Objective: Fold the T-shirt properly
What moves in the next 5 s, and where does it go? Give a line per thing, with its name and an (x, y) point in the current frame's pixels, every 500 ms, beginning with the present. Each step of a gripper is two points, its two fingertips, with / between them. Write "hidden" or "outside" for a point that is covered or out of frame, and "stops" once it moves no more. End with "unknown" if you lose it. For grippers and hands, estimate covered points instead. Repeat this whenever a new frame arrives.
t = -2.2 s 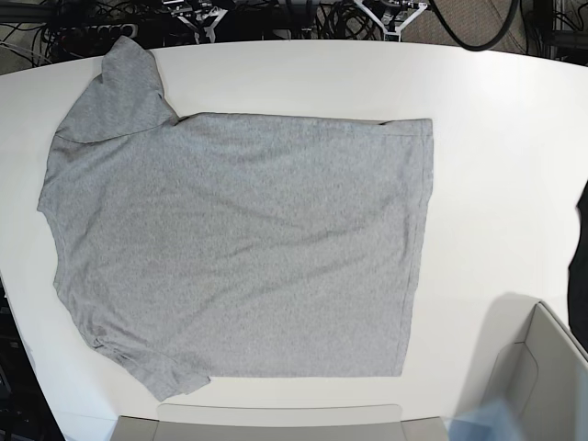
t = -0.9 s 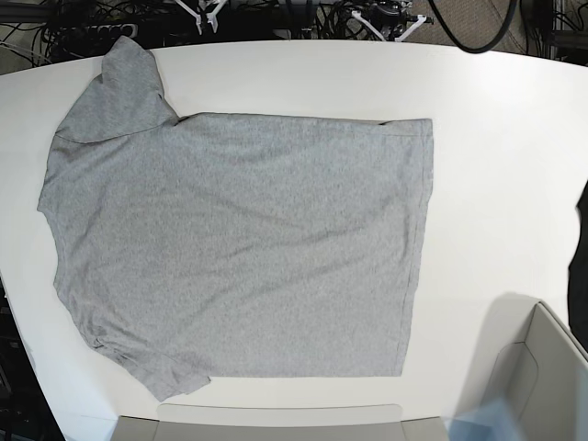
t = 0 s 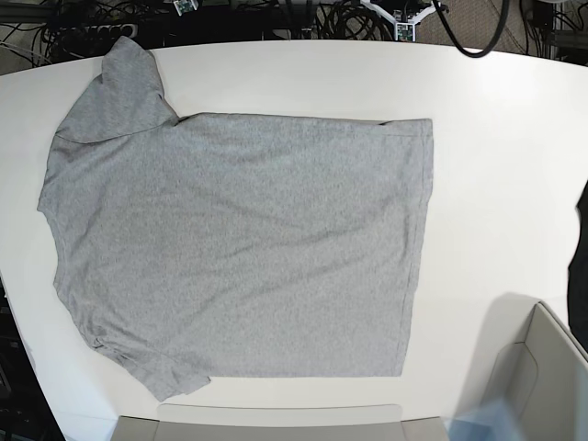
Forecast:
robot's left gripper: (389, 24)/(389, 24) (401, 36)/(401, 36) (407, 33)/(407, 33) (413, 111)/(412, 111) (407, 172)/(407, 172) (385, 157)/(371, 151) (381, 149)/(367, 144) (398, 145)/(385, 145) (440, 140)/(430, 147) (421, 133)/(410, 138) (395, 127)/(394, 127)
robot's right gripper: outside (175, 15)/(175, 15) (169, 17)/(168, 17) (109, 95)/(109, 95) (97, 123)/(96, 123) (78, 96)/(63, 91) (87, 85)/(75, 79) (119, 98)/(108, 93) (117, 100)/(106, 95) (118, 101)/(106, 97) (127, 100)/(124, 100)

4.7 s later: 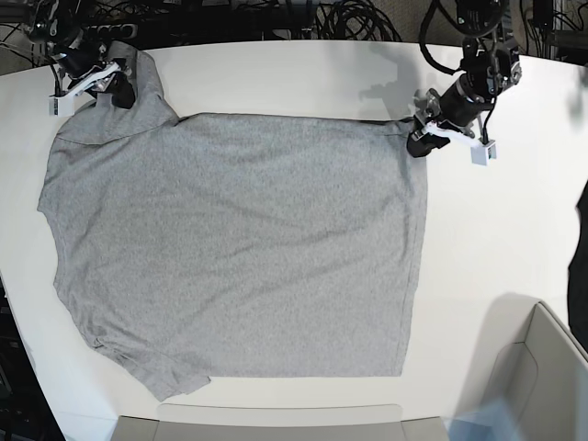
grey T-shirt: (228, 236) (227, 237) (234, 223) (245, 230) (252, 238) (255, 246) (257, 250) stops
robot's left gripper: (415, 132)/(404, 136) (401, 129)/(400, 130) (447, 117)/(447, 117) (461, 138)/(461, 138) (453, 168)/(452, 168) (449, 206)/(449, 206) (449, 220)/(449, 220) (441, 234)/(440, 235) (447, 235)/(440, 238) (409, 213)/(408, 213) (392, 185)/(392, 185)
robot's right gripper: (127, 102)/(115, 99) (122, 99)/(121, 98) (76, 105)/(75, 105) (78, 130)/(77, 130) (101, 169)/(100, 169) (101, 209)/(100, 209) (104, 237)/(103, 237) (114, 259)/(113, 259) (127, 267)/(109, 270) (95, 231)/(89, 232) (94, 199)/(94, 199)

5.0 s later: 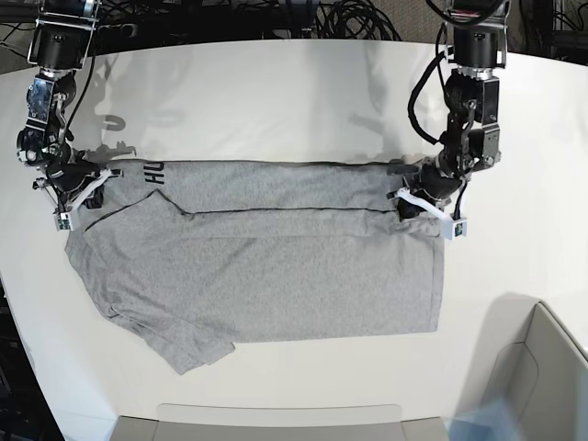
grey T-shirt: (255, 254) (250, 215) (246, 191) (246, 186) (250, 175) (254, 164) (256, 162) stops
robot's left gripper: (392, 185)/(392, 185) (406, 126)/(406, 126) (437, 92)/(436, 92) (418, 202)/(418, 202) (383, 161)/(382, 161) (394, 129)/(394, 129) (389, 145)/(389, 145) (392, 152)/(391, 152) (445, 229)/(433, 231) (445, 241)/(433, 243) (434, 228)/(422, 228)
robot's right gripper: (94, 199)/(94, 199) (86, 143)/(85, 143) (79, 141)/(78, 141) (83, 229)/(82, 229) (98, 200)/(98, 200) (100, 200)/(94, 202) (114, 284)/(100, 286) (142, 269)/(128, 270) (149, 265)/(135, 266) stops

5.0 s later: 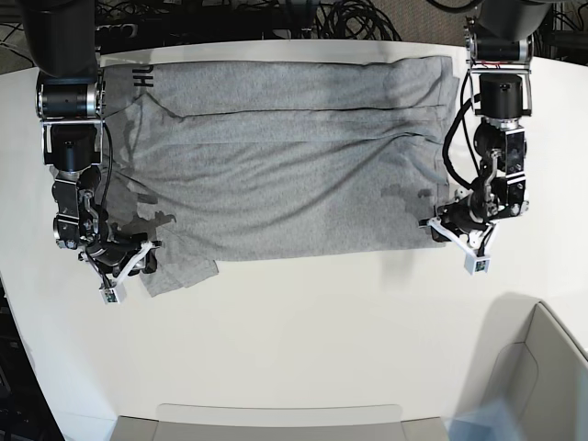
grey T-shirt: (261, 162) (262, 162) (261, 163) (259, 158) (257, 150) (259, 132) (255, 123) (250, 118) stops
robot's left gripper: (434, 228)/(422, 228) (405, 225)/(404, 224) (405, 232)/(403, 231) (418, 227)/(417, 226) (420, 202)/(418, 202) (430, 169)/(428, 169) (435, 144)/(433, 143) (432, 112)/(430, 111) (439, 117)/(420, 109) (453, 126)/(436, 122) (448, 113)/(434, 111)
robot's right gripper: (148, 262)/(134, 263) (155, 265)/(145, 267) (149, 284)/(148, 284) (136, 278)/(135, 278) (134, 250)/(133, 250) (106, 219)/(105, 220) (101, 191)/(100, 192) (92, 151)/(91, 151) (103, 141)/(87, 145) (102, 138)/(87, 142) (100, 143)/(86, 147)

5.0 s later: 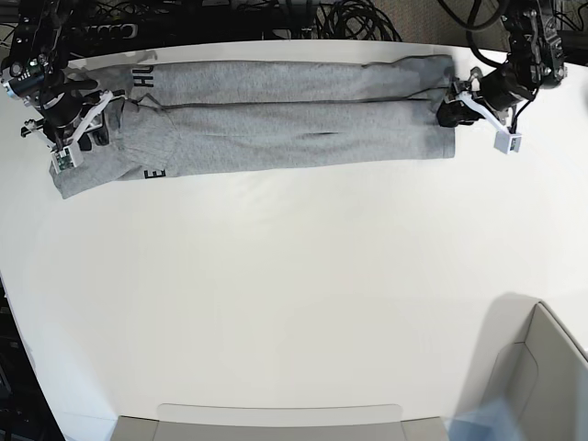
grey T-shirt: (250, 118) (265, 122) (281, 127) (296, 131) (275, 129) (262, 128) (260, 128) stops
robot's left gripper: (448, 113)/(434, 111) (416, 108)/(407, 105) (484, 144)/(480, 144) (464, 156)/(460, 155) (379, 137)/(374, 136) (328, 127)/(323, 126) (328, 142)/(323, 141) (325, 151)/(313, 149) (313, 149)/(302, 147) (327, 139)/(313, 136) (327, 151)/(318, 148)

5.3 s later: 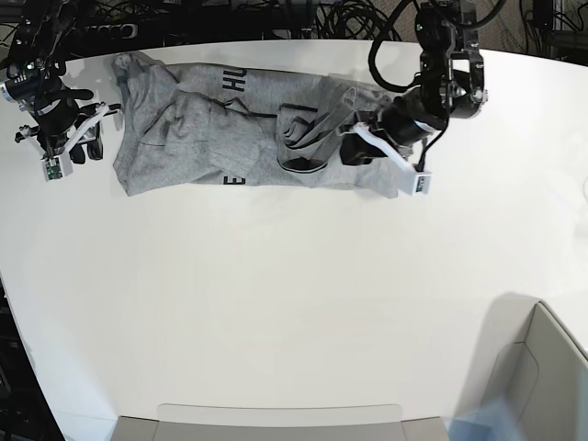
grey T-shirt: (254, 128) (254, 128) (256, 128) (255, 128) (256, 127) (266, 131) (239, 150) (192, 170) (226, 171) (255, 170) (263, 169)
robot's left gripper: (341, 153)/(334, 152) (325, 137)/(318, 136) (283, 118)/(276, 115) (334, 141)/(327, 139) (335, 141)/(327, 139) (335, 140)/(328, 139) (335, 140)/(328, 139) (378, 145)/(371, 145) (398, 142)/(391, 143) stops
robot's right gripper: (95, 157)/(81, 159) (89, 165)/(74, 166) (97, 170)/(83, 171) (107, 150)/(94, 147) (140, 128)/(131, 125) (196, 141)/(185, 140) (162, 173)/(158, 174) (104, 210)/(99, 212) (203, 206)/(198, 209) (251, 181)/(247, 185) (281, 165)/(271, 180)

